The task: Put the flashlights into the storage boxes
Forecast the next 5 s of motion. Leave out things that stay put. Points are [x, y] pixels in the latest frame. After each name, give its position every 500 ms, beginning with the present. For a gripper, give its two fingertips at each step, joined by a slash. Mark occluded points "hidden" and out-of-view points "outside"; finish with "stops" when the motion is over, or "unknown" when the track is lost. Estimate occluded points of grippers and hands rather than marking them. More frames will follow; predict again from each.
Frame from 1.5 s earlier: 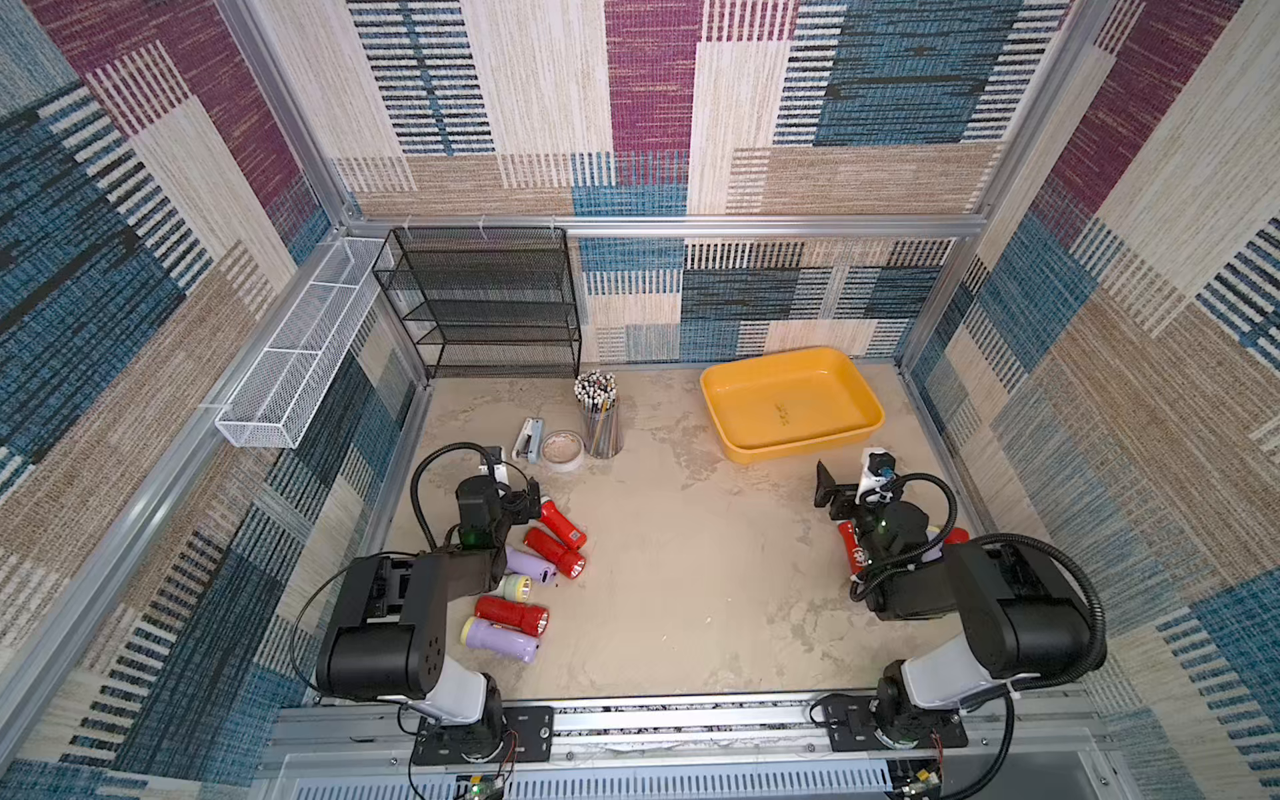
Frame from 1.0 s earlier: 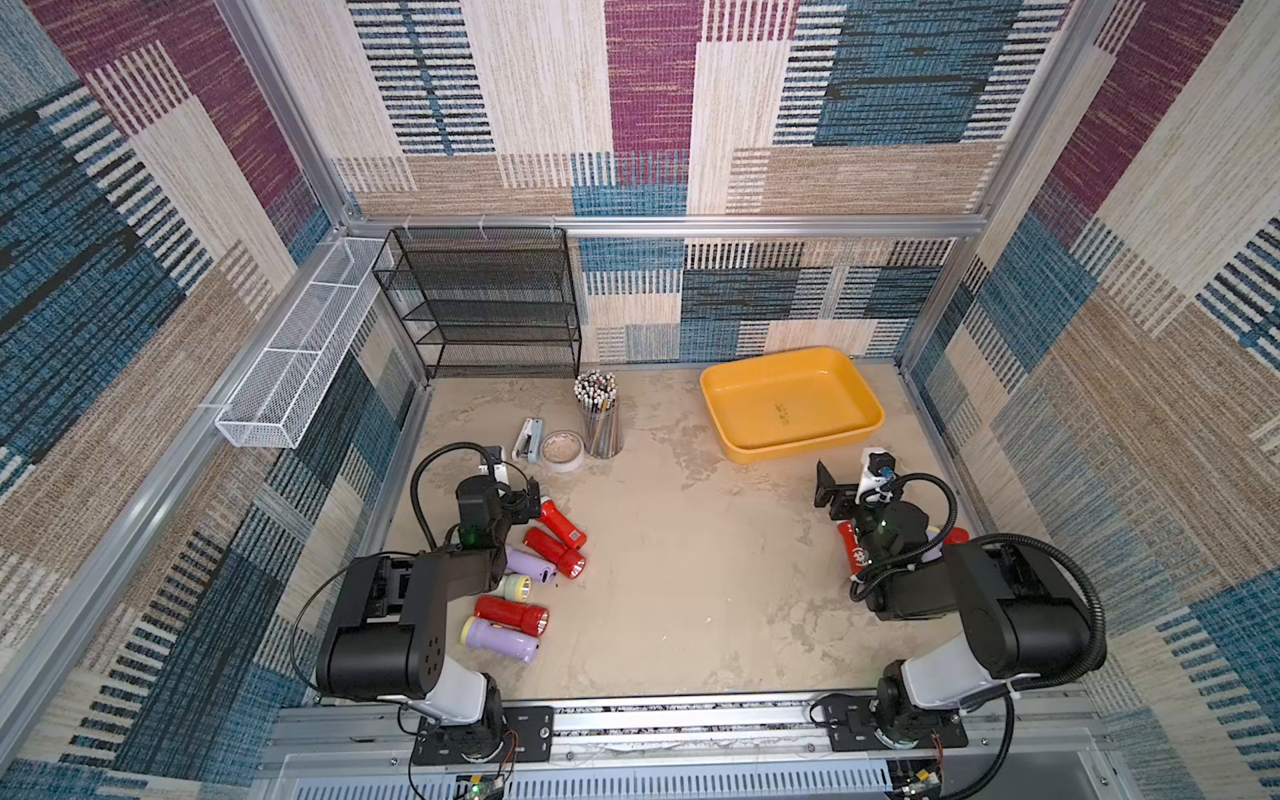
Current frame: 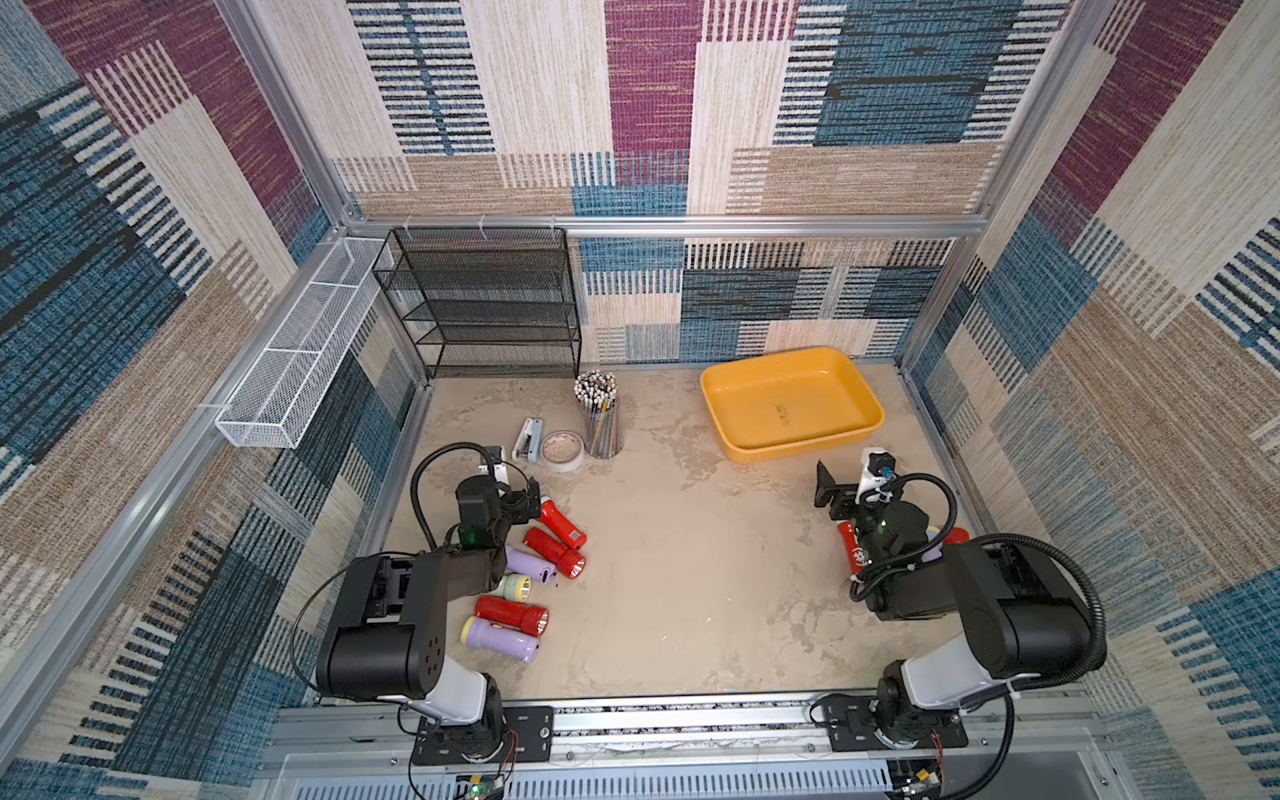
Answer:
yellow storage tray: [790, 402] [790, 402] [790, 402] [790, 402] [790, 402] [790, 402] [789, 403] [777, 408] [743, 421] [730, 428] [730, 428]
robot's left gripper: [482, 483]/[531, 481] [482, 483]/[532, 481] [480, 466]/[531, 465] [567, 452]/[615, 457] [664, 450]/[700, 455] [616, 457]/[662, 464] [570, 488]/[626, 497] [559, 503]/[615, 512] [541, 512]/[599, 520] [529, 526]/[586, 533] [555, 532]/[610, 538]
robot's right gripper: [820, 463]/[872, 462] [822, 410]/[872, 412] [810, 416]/[856, 423] [807, 422]/[851, 432] [807, 433]/[850, 443] [751, 430]/[786, 431] [709, 426]/[739, 425] [692, 437]/[707, 437] [647, 444]/[660, 446] [628, 443]/[654, 450] [700, 462]/[743, 466]

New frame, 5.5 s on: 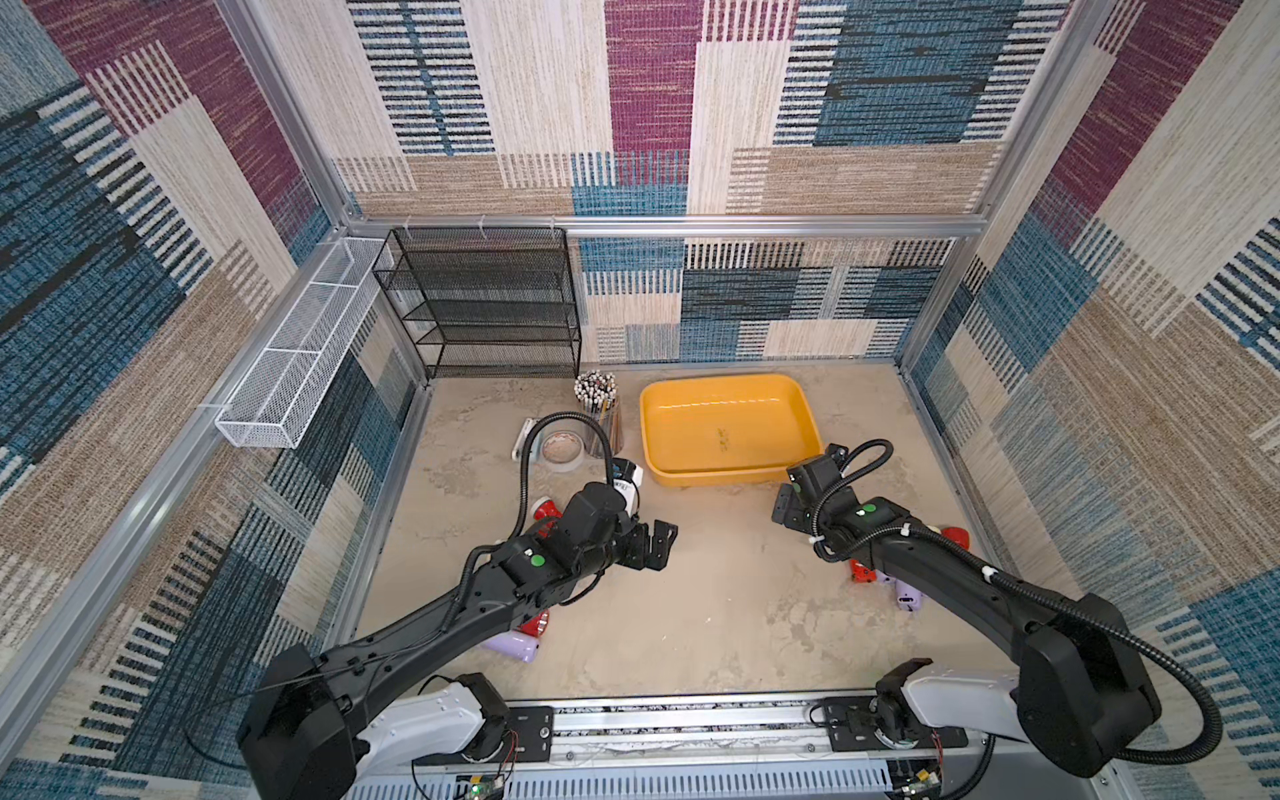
red flashlight with white logo: [856, 548] [856, 548] [854, 548] [852, 548] [844, 546] [832, 541] [825, 538] [822, 538] [819, 540] [818, 537] [818, 524]
robot's left gripper: [627, 518]/[676, 530] [667, 525]/[715, 544] [665, 526]/[714, 545] [661, 527]/[710, 547] [658, 524]/[707, 544] [652, 525]/[701, 545] [645, 527]/[695, 547] [636, 525]/[687, 544] [627, 525]/[678, 545] stops
robot's right gripper: [785, 500]/[836, 515] [807, 517]/[858, 540] [814, 526]/[865, 549] [815, 529]/[866, 551] [804, 524]/[850, 544] [803, 540]/[833, 551] [806, 543]/[830, 552] [808, 543]/[829, 552] [810, 541]/[830, 550] [807, 543]/[827, 551] [806, 530]/[826, 538]

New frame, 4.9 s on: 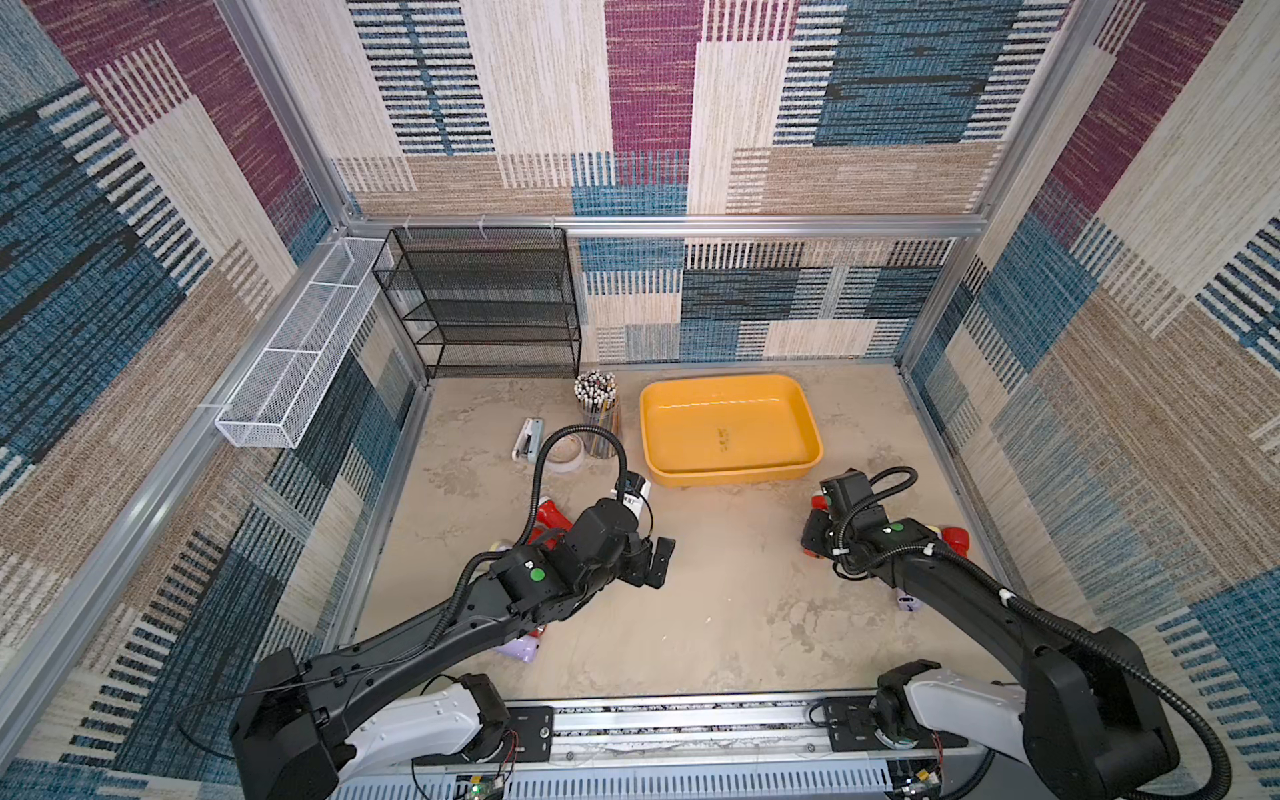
red flashlight with white logo: [818, 526] [816, 512] [788, 468] [713, 420] [680, 421] stops
robot's left gripper: [621, 524]/[673, 544] [617, 526]/[669, 546] [608, 528]/[661, 547] [588, 533]/[642, 551] [577, 540]/[632, 556] [568, 537]/[624, 552] [552, 537]/[610, 549] [554, 539]/[612, 552] [588, 537]/[642, 553] [597, 538]/[650, 555] [603, 540]/[655, 557]
robot's right gripper: [806, 531]/[825, 538] [805, 516]/[824, 524] [774, 477]/[793, 483] [699, 417]/[716, 420] [671, 428]/[687, 429] [670, 409]/[697, 409] [697, 425]/[728, 424] [748, 466]/[792, 467] [810, 504]/[861, 525] [836, 509]/[886, 537] [844, 517]/[894, 546]

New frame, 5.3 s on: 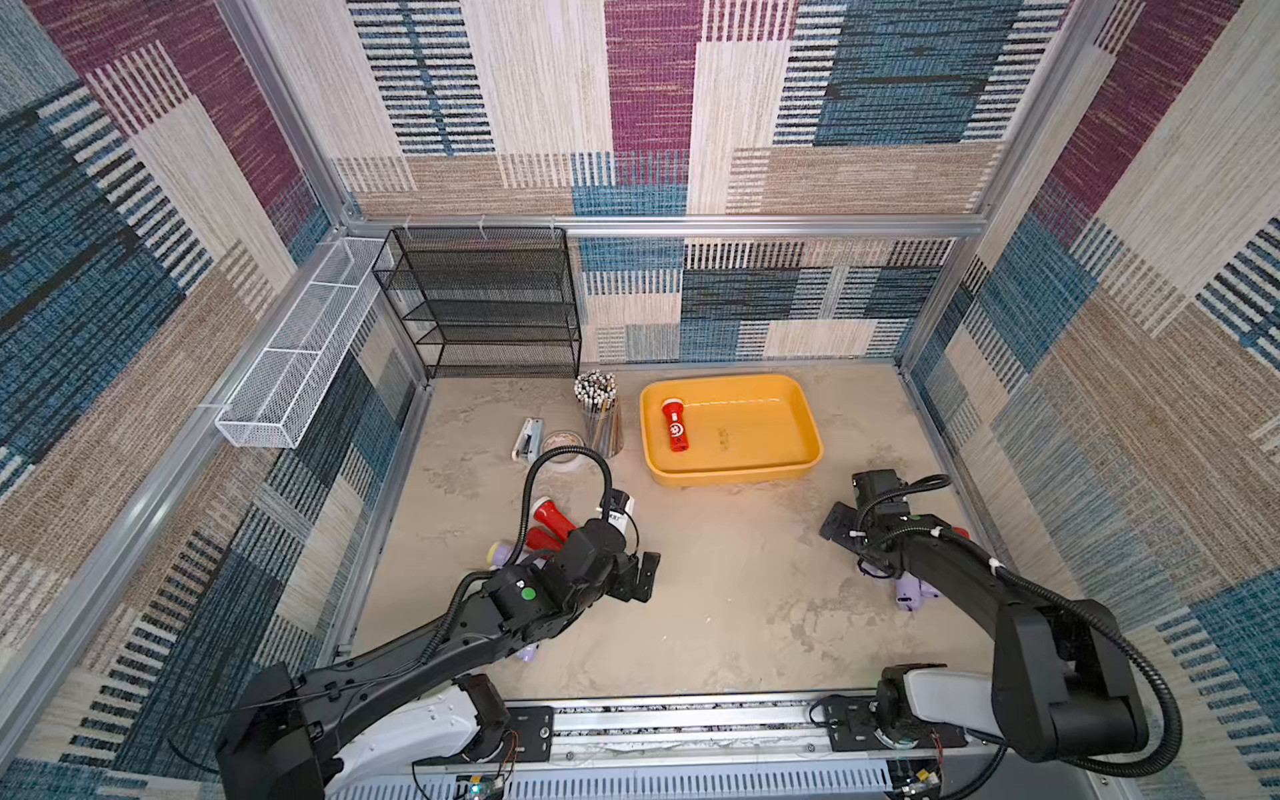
purple flashlight: [876, 548] [863, 542] [852, 538] [853, 536] [851, 535] [847, 529] [843, 498] [828, 446] [754, 419] [709, 420] [698, 423]
robot's left gripper: [607, 540]/[658, 557] [609, 535]/[661, 553] [609, 535]/[661, 552] [605, 534]/[657, 551] [604, 535]/[656, 553] [601, 538]/[653, 556] [601, 536]/[653, 553] [600, 532]/[653, 550] [596, 528]/[650, 546] [646, 520]/[695, 546] [652, 527]/[698, 556]
robot's right gripper: [833, 526]/[881, 554] [828, 532]/[858, 549] [833, 528]/[854, 540] [831, 497]/[854, 508] [823, 530]/[857, 549] [828, 534]/[846, 544] [834, 517]/[852, 527] [812, 456]/[830, 463] [735, 428]/[752, 431] [697, 426]/[712, 428] [684, 431]/[706, 433]

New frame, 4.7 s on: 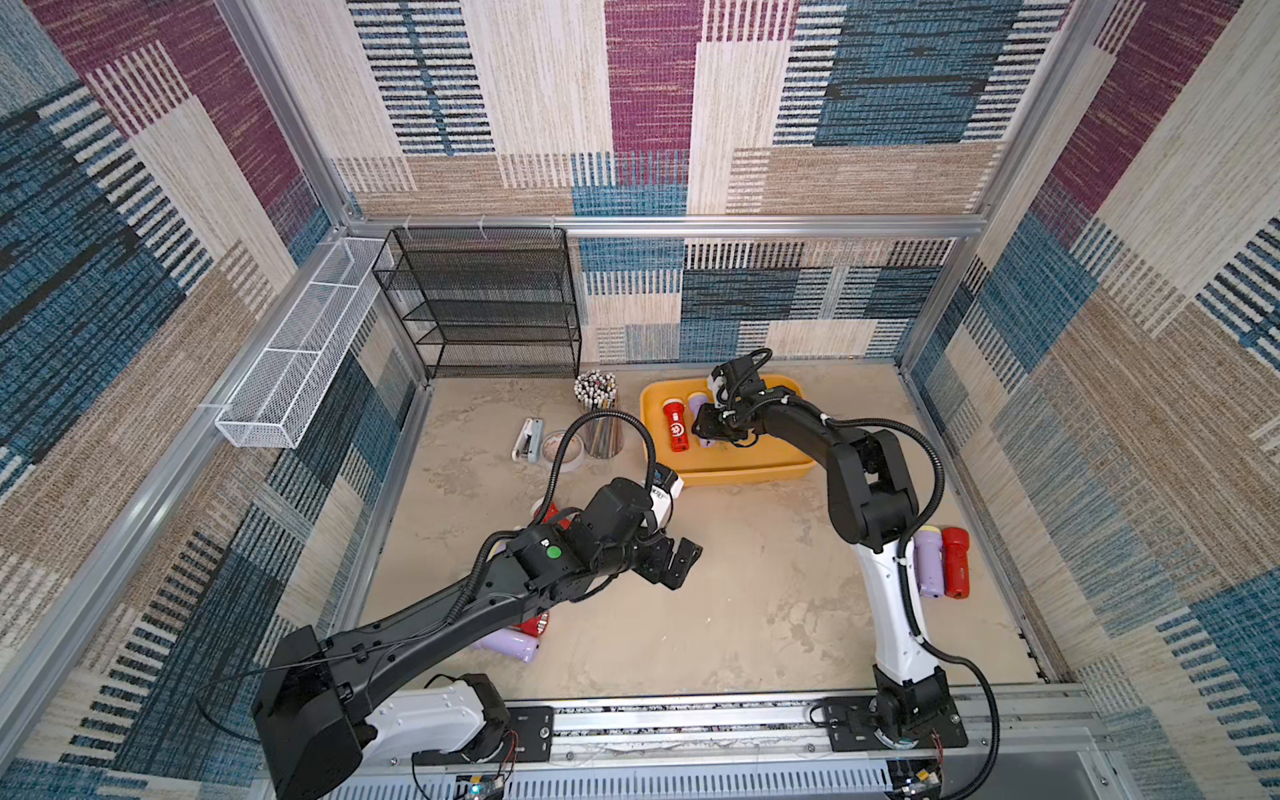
robot's left gripper: [653, 523]/[700, 551] [647, 531]/[693, 560] [653, 547]/[697, 577] [689, 559]/[731, 593] [712, 559]/[753, 596] [728, 562]/[769, 601] [721, 562]/[761, 604] [707, 561]/[746, 605] [714, 556]/[754, 600] stops
robot's right gripper: [692, 428]/[708, 430] [685, 425]/[708, 427] [745, 454]/[781, 456] [832, 507]/[885, 529] [869, 514]/[918, 548] [891, 522]/[937, 562] [875, 514]/[921, 552] [885, 534]/[929, 576] [893, 531]/[936, 573] [886, 531]/[928, 573] [895, 515]/[938, 557]

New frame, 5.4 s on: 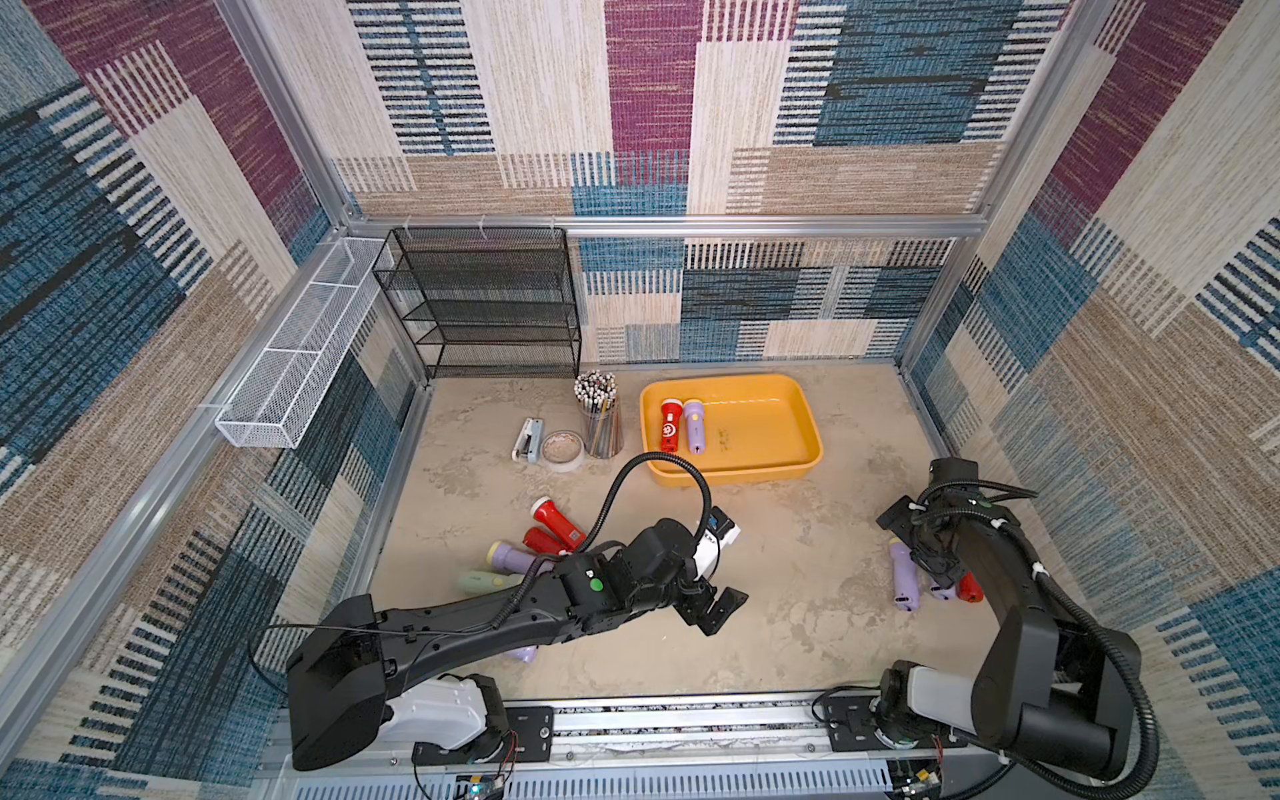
purple flashlight: [904, 574] [896, 571] [887, 567] [879, 560] [874, 555] [867, 543] [869, 523] [847, 463] [779, 425] [736, 422] [716, 424]
robot's left gripper: [705, 554]/[745, 598] [696, 554]/[736, 598] [688, 555]/[728, 599] [686, 557]/[727, 600] [682, 560]/[722, 603] [676, 558]/[717, 600] [672, 559]/[714, 601] [652, 547]/[698, 585] [632, 535]/[682, 567] [623, 539]/[674, 568] [621, 538]/[672, 568]
robot's right gripper: [891, 527]/[934, 569] [875, 544]/[910, 583] [866, 541]/[897, 577] [849, 540]/[880, 571] [853, 546]/[871, 563] [847, 539]/[863, 553] [849, 526]/[865, 539] [847, 460]/[864, 472] [764, 414]/[780, 421] [716, 426]/[732, 429] [701, 425]/[722, 428]

